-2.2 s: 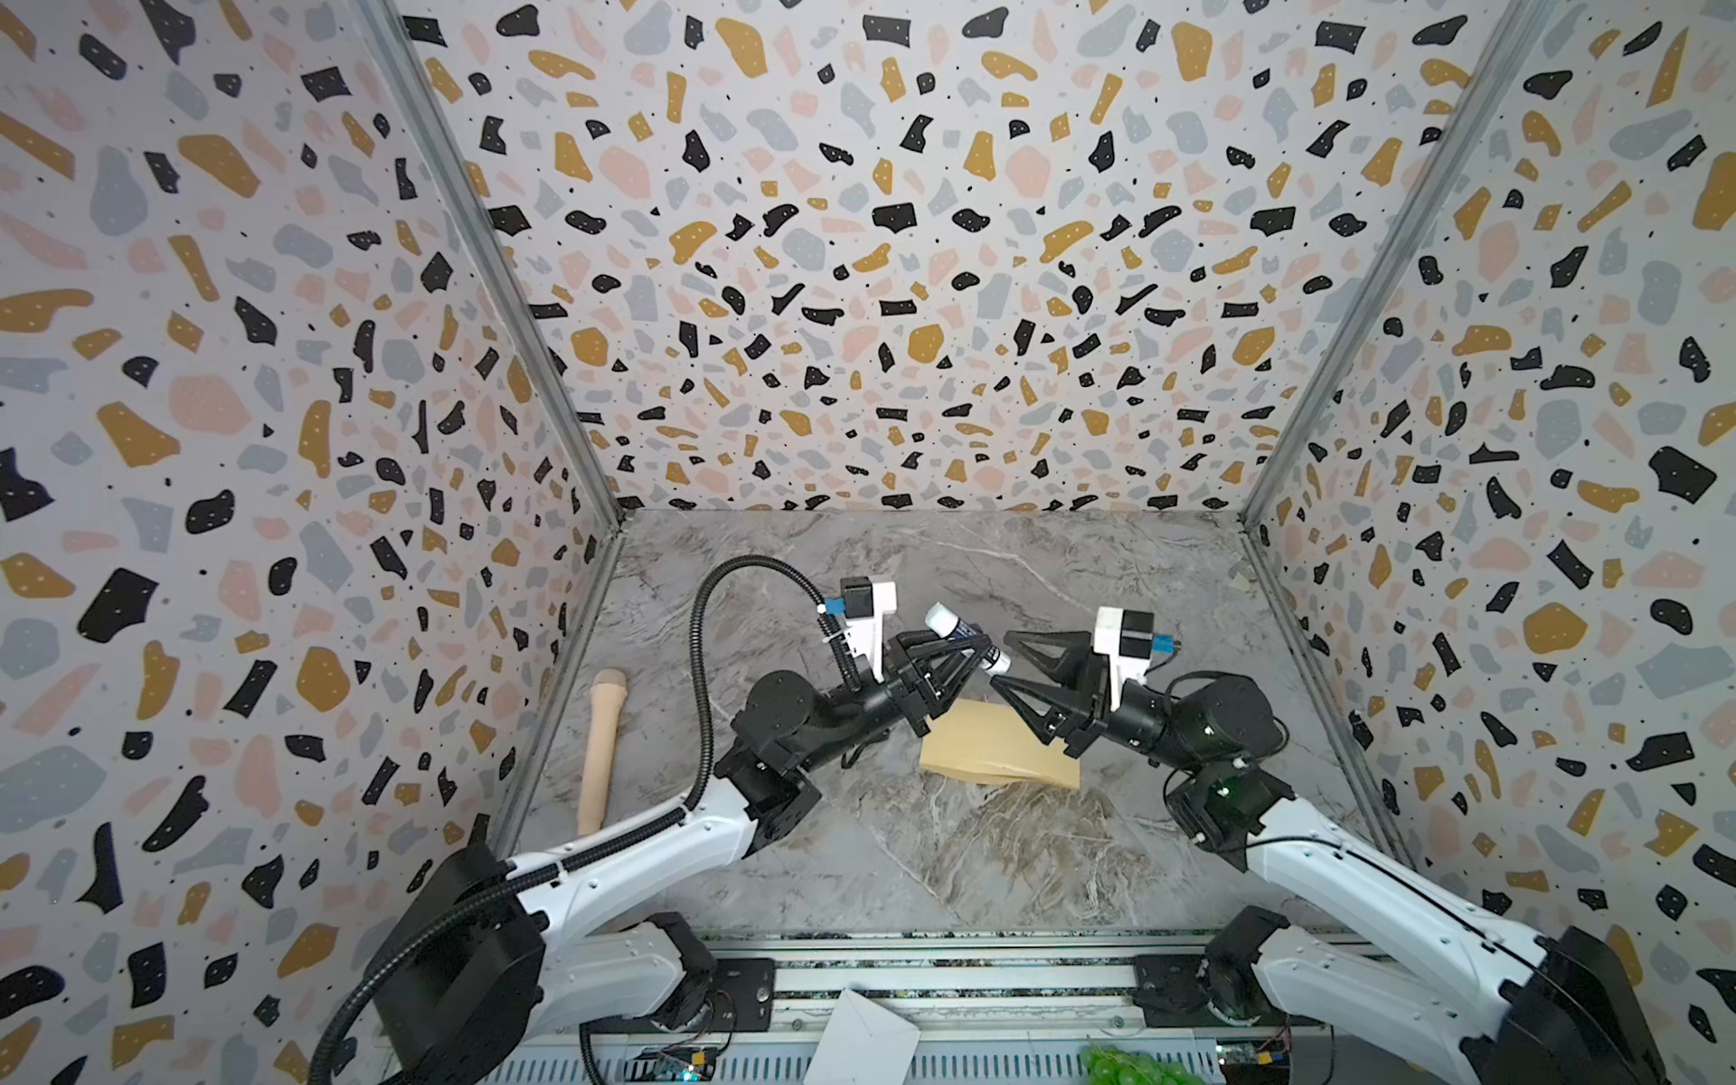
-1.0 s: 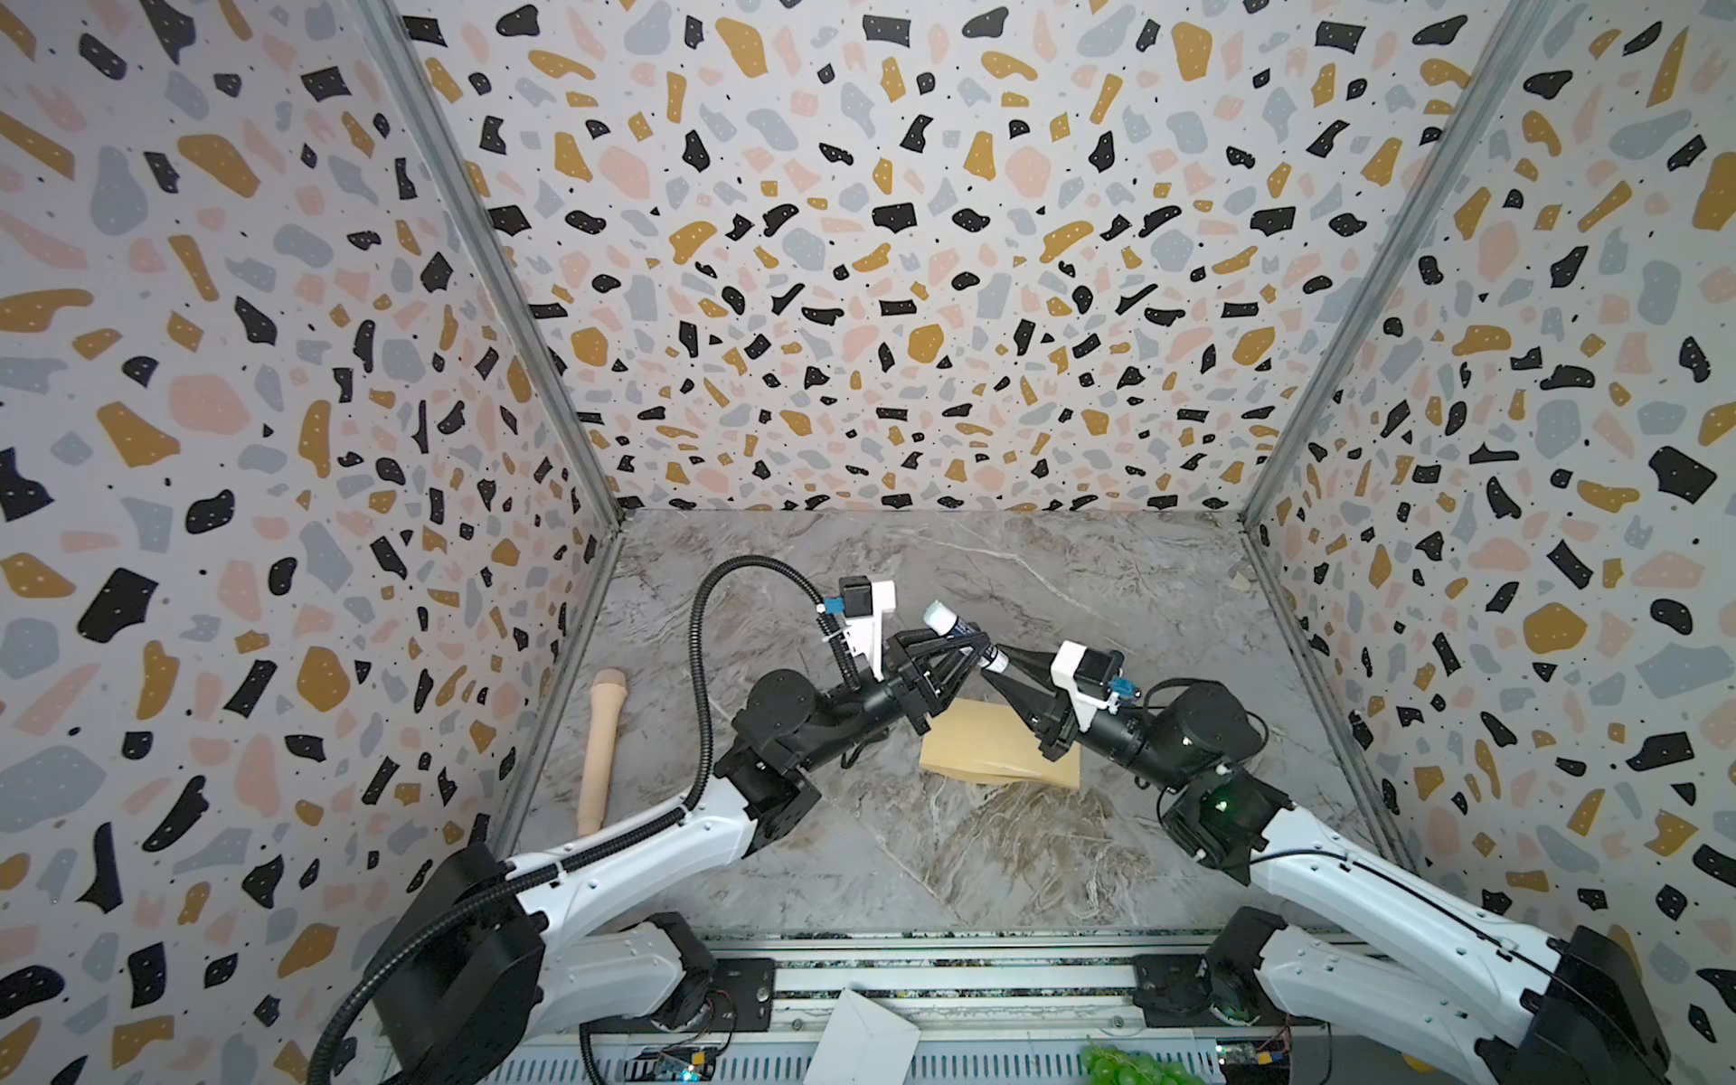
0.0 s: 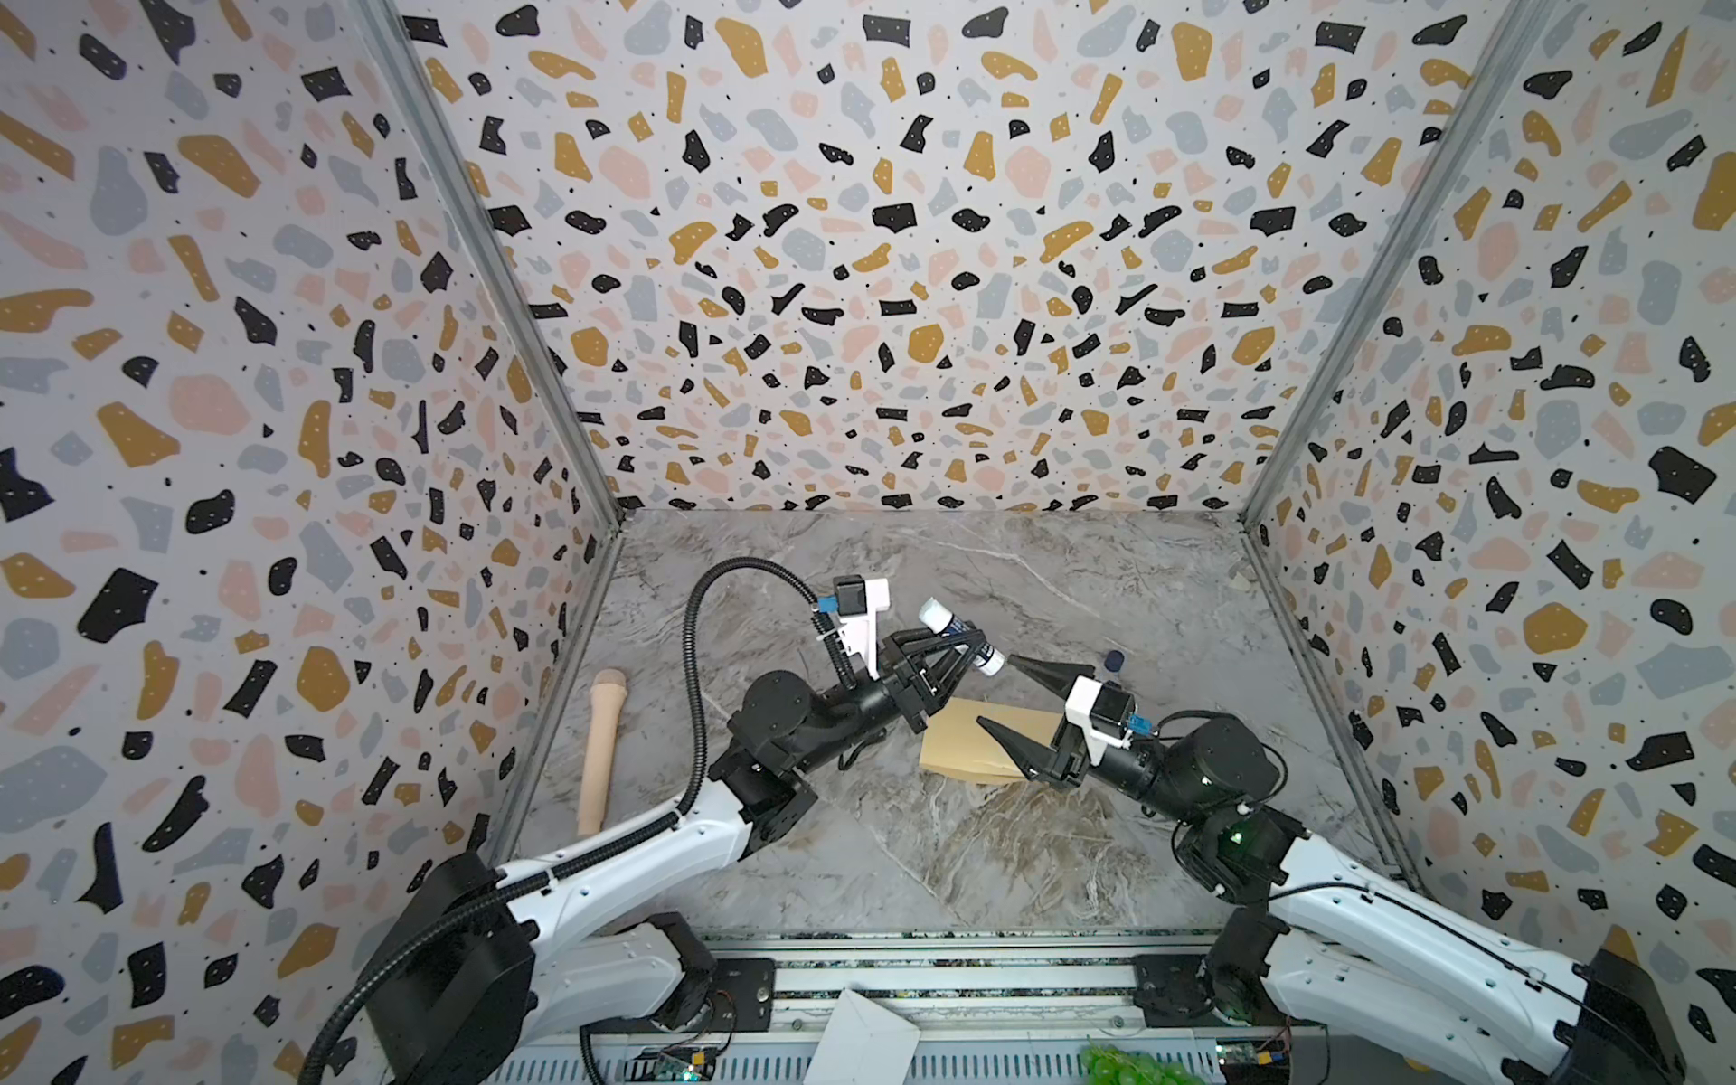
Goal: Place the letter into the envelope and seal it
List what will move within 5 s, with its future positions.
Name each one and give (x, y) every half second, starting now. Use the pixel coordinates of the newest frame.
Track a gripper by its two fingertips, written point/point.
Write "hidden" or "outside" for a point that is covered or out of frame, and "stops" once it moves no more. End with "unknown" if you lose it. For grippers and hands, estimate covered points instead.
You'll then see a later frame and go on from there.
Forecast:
blue and white glue stick: (963, 637) (961, 636) (962, 635) (964, 635) (967, 635) (973, 634) (979, 632) (979, 632) (979, 632) (994, 627) (1027, 630)
robot's left gripper: (972, 628)/(979, 633) (973, 630)/(980, 635) (974, 626)/(980, 631) (975, 627)/(981, 632) (985, 635)/(991, 641) (988, 630)/(991, 629) (994, 629)/(994, 625) (995, 629)/(994, 624) (996, 630)/(996, 626) (998, 630)/(998, 626) (950, 594)/(994, 606)
robot's right gripper: (987, 711)/(1016, 658) (984, 695)/(1016, 654) (986, 667)/(1004, 648) (984, 663)/(997, 648) (1002, 677)/(1008, 657) (1012, 691)/(1046, 647) (1005, 673)/(1036, 639) (994, 663)/(1018, 637) (990, 651)/(1008, 632) (993, 649)/(1009, 632) (1035, 632)/(1052, 618)

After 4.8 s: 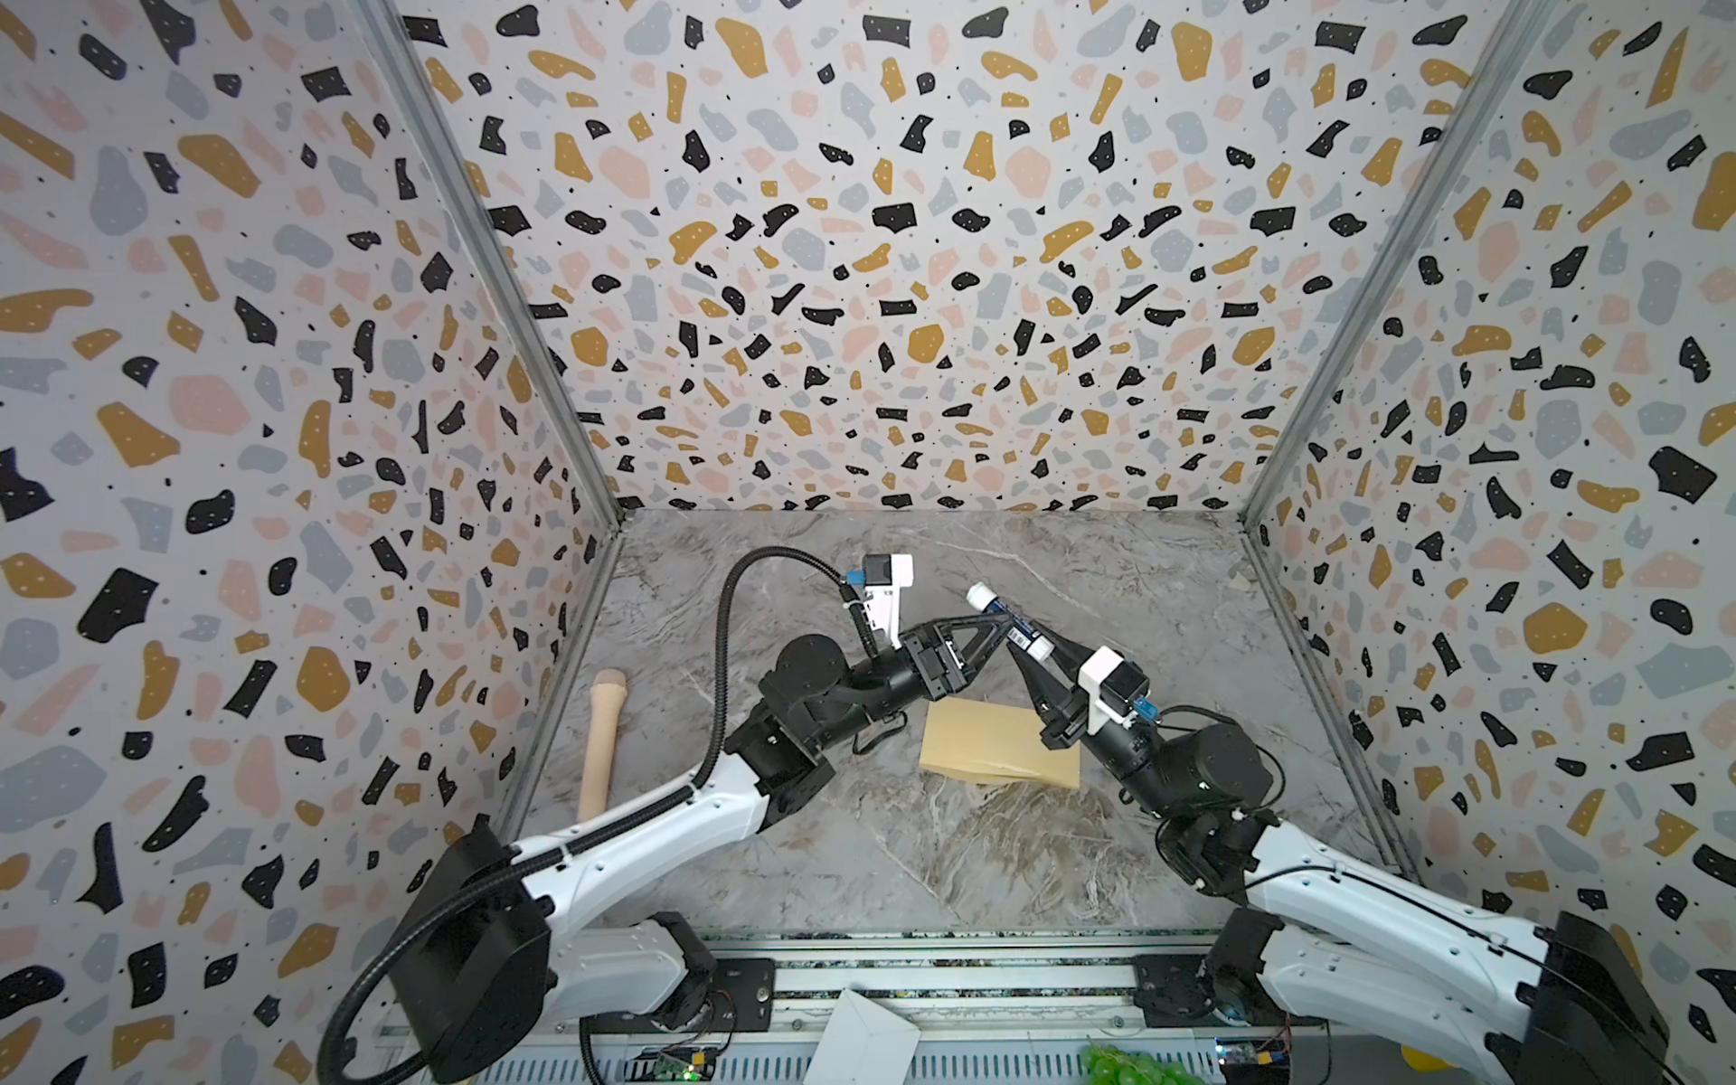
blue and white glue stick: (1009, 621) (1053, 643) (1097, 665) (1123, 681) (1123, 688) (1119, 691) (1114, 690) (1110, 689) (1109, 689) (1091, 694) (1044, 705)
robot's left gripper: (987, 620)/(1007, 617) (904, 588)/(968, 617) (921, 639)/(979, 680) (985, 726)/(1017, 775) (1000, 766)/(1015, 797) (1004, 777)/(1005, 779) (1012, 763)/(1029, 789) (1004, 744)/(1014, 755) (1010, 788)/(1013, 791) (1021, 750)/(1028, 758) (941, 739)/(948, 744)
robot's right gripper: (1020, 639)/(1037, 624) (1046, 629)/(1062, 620) (1080, 674)/(1097, 669) (1121, 687)/(1139, 684) (1121, 687)/(1139, 684) (1116, 688)/(1134, 685) (1107, 692)/(1124, 688) (1102, 687)/(1119, 683) (1101, 687)/(1118, 682) (1097, 689)/(1113, 685) (1036, 698)/(1051, 690)

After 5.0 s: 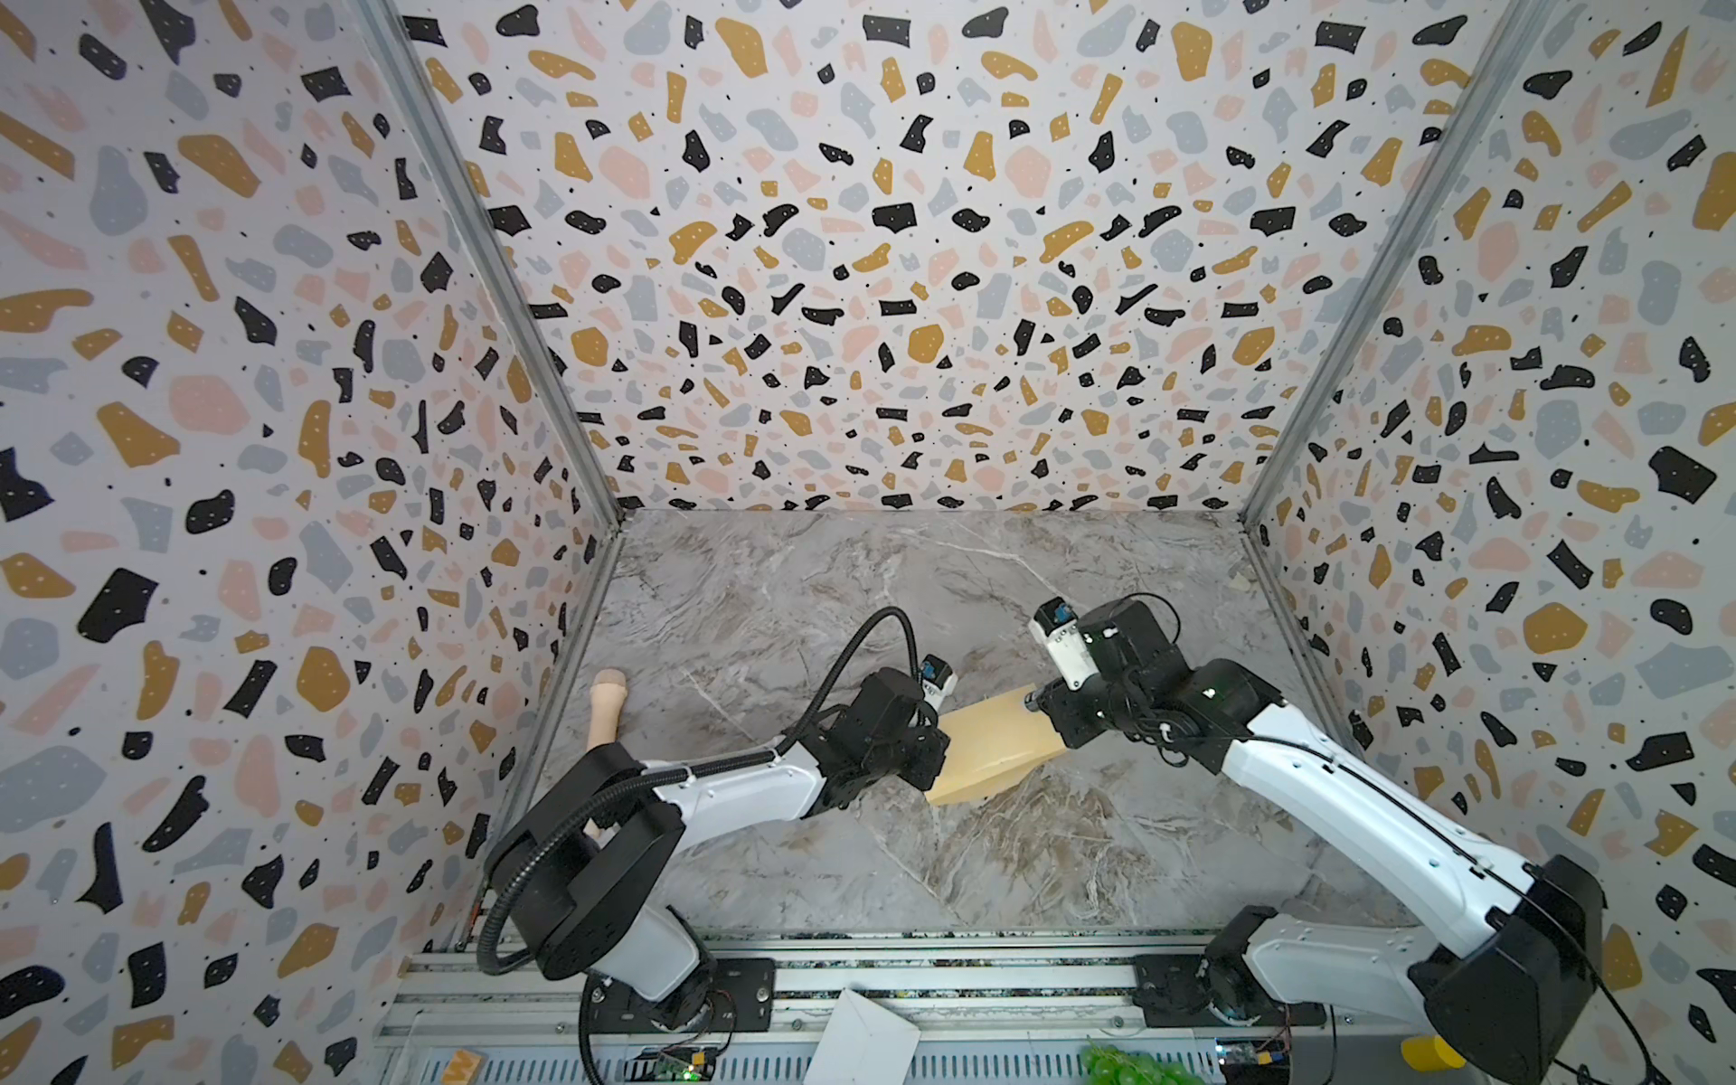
blue and white glue stick: (1044, 705) (1015, 727) hidden hidden hidden hidden hidden hidden hidden hidden hidden
robot's right gripper: (1036, 698)/(1051, 690) (1005, 720)/(1019, 712) (982, 730)/(995, 721) (969, 733)/(982, 724) (965, 738)/(978, 729) (968, 740)/(981, 730) (972, 737)/(985, 728) (992, 724)/(1006, 715) (1016, 714)/(1031, 707) (1024, 681)/(1039, 674) (984, 723)/(997, 715)

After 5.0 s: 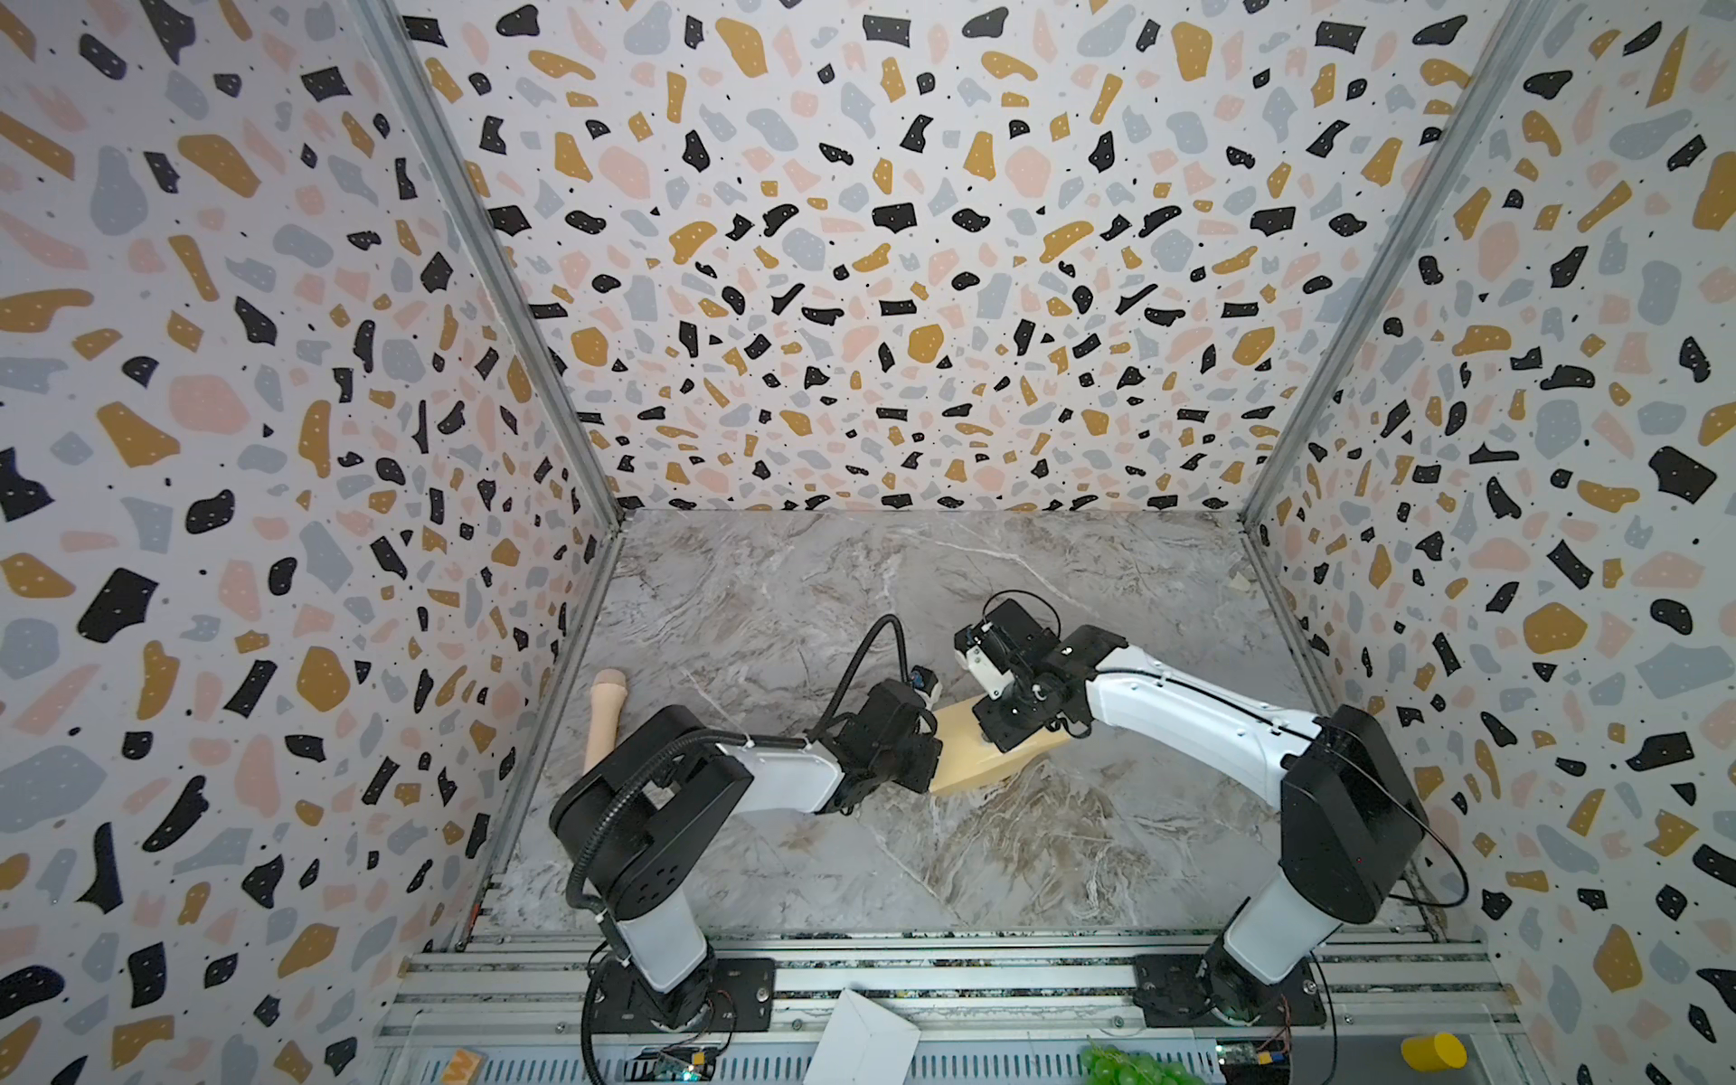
blue and white glue stick: hidden hidden hidden hidden hidden hidden hidden (1015, 662) (1026, 652) (1029, 637) (1028, 627)
robot's left gripper: (926, 748)/(927, 749) (926, 748)/(927, 749) (926, 748)/(927, 748) (927, 748)/(927, 748) (927, 748)/(927, 748) (927, 748)/(927, 748) (927, 747)/(927, 748) (927, 747)/(927, 748) (924, 742)/(926, 742) (921, 642)/(963, 652) (917, 630)/(955, 630)
robot's right gripper: (983, 724)/(997, 715) (971, 733)/(984, 724) (991, 720)/(1005, 713) (1014, 708)/(1029, 701) (1023, 670)/(1038, 664) (963, 725)/(976, 716) (975, 718)/(989, 710) (993, 696)/(1007, 689) (1019, 653)/(1034, 647) (1032, 633)/(1047, 626) (1030, 638)/(1043, 629)

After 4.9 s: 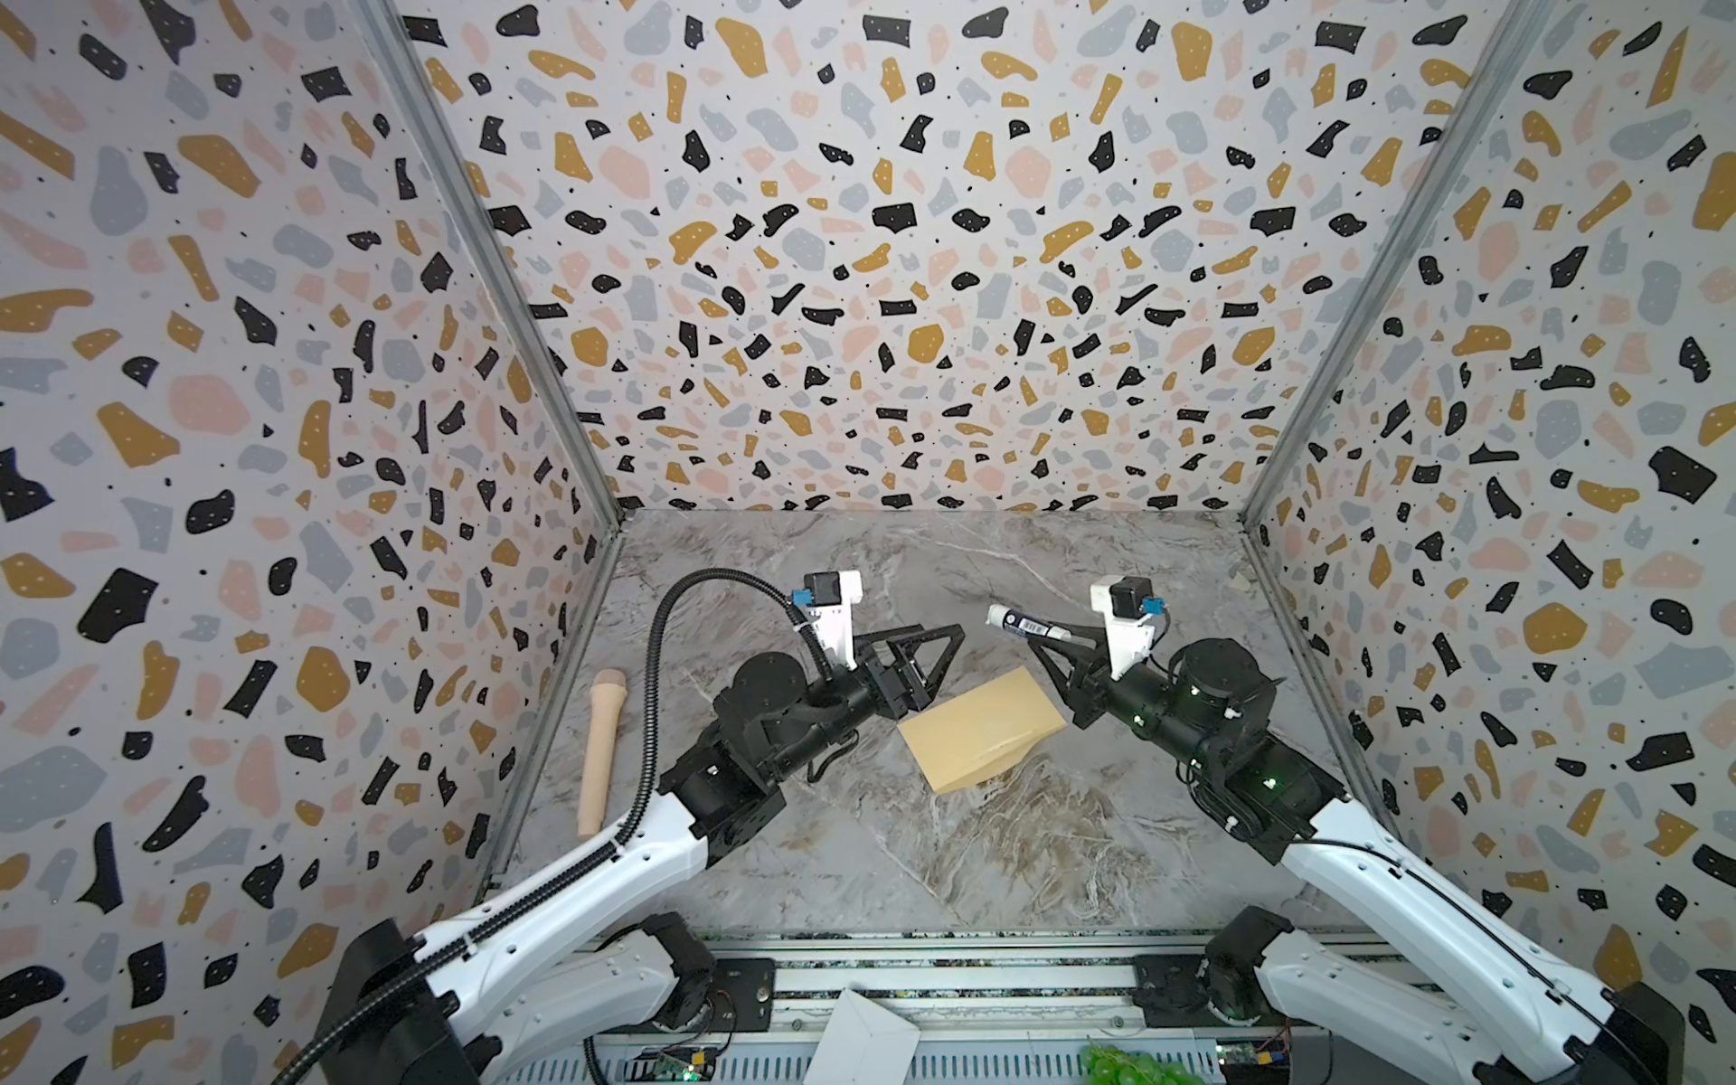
blue and white glue stick: (1028, 627) hidden hidden hidden hidden hidden hidden (1038, 644) (1018, 648) (1003, 650) (995, 646)
robot's left gripper: (921, 628)/(958, 630) (906, 675)/(929, 671) (920, 710)/(926, 709) (926, 731)/(927, 731) (928, 733)/(928, 733) (928, 732)/(929, 732) (922, 683)/(943, 681) (918, 635)/(944, 618) (970, 658)/(985, 627) (989, 653)/(999, 629) (995, 641)/(998, 632)
robot's right gripper: (1033, 636)/(1046, 627) (963, 679)/(976, 668) (971, 715)/(983, 703) (970, 731)/(981, 718) (972, 740)/(982, 726) (983, 732)/(993, 719) (1008, 666)/(1024, 656) (1035, 649)/(1048, 643) (1024, 645)/(1035, 637) (1002, 657)/(1013, 649) (999, 660)/(1010, 651)

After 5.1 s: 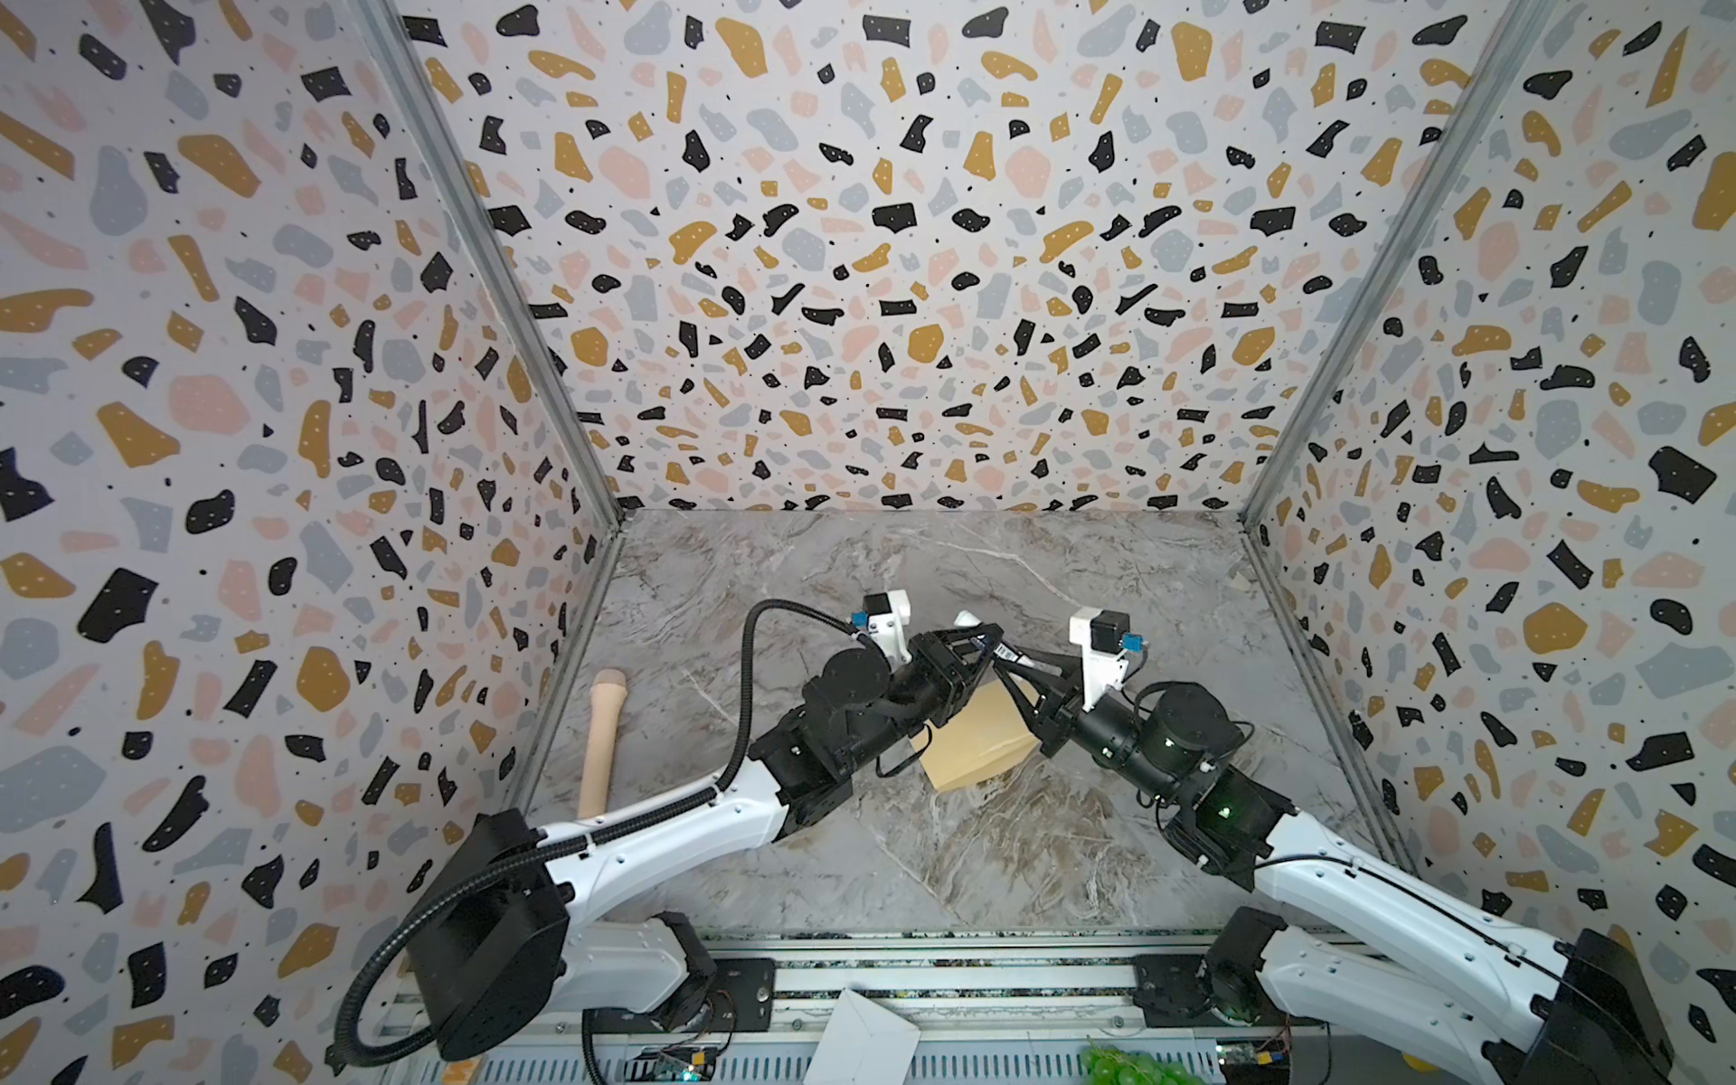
blue and white glue stick: (993, 646) (990, 644) (949, 635) (913, 641) (908, 646) (906, 649) (910, 658) (917, 671) (924, 683) (928, 700) hidden
robot's left gripper: (995, 641)/(999, 632) (990, 638)/(997, 631) (942, 623)/(955, 622) (914, 633)/(929, 636) (908, 639)/(923, 642) (904, 643)/(920, 646) (906, 653)/(921, 657) (907, 665)/(922, 670) (917, 679)/(931, 684) (925, 697)/(939, 701) (926, 719)/(939, 723)
robot's right gripper: (999, 660)/(1010, 652) (989, 673)/(1016, 650) (1028, 672)/(1073, 648) (1027, 707)/(1076, 726) (1007, 749)/(1042, 771) (1011, 757)/(1015, 759) (1017, 721)/(1017, 721) (1010, 716)/(1010, 716) (1002, 695)/(1031, 680) (1061, 689)/(1064, 689) (1026, 722)/(1026, 722)

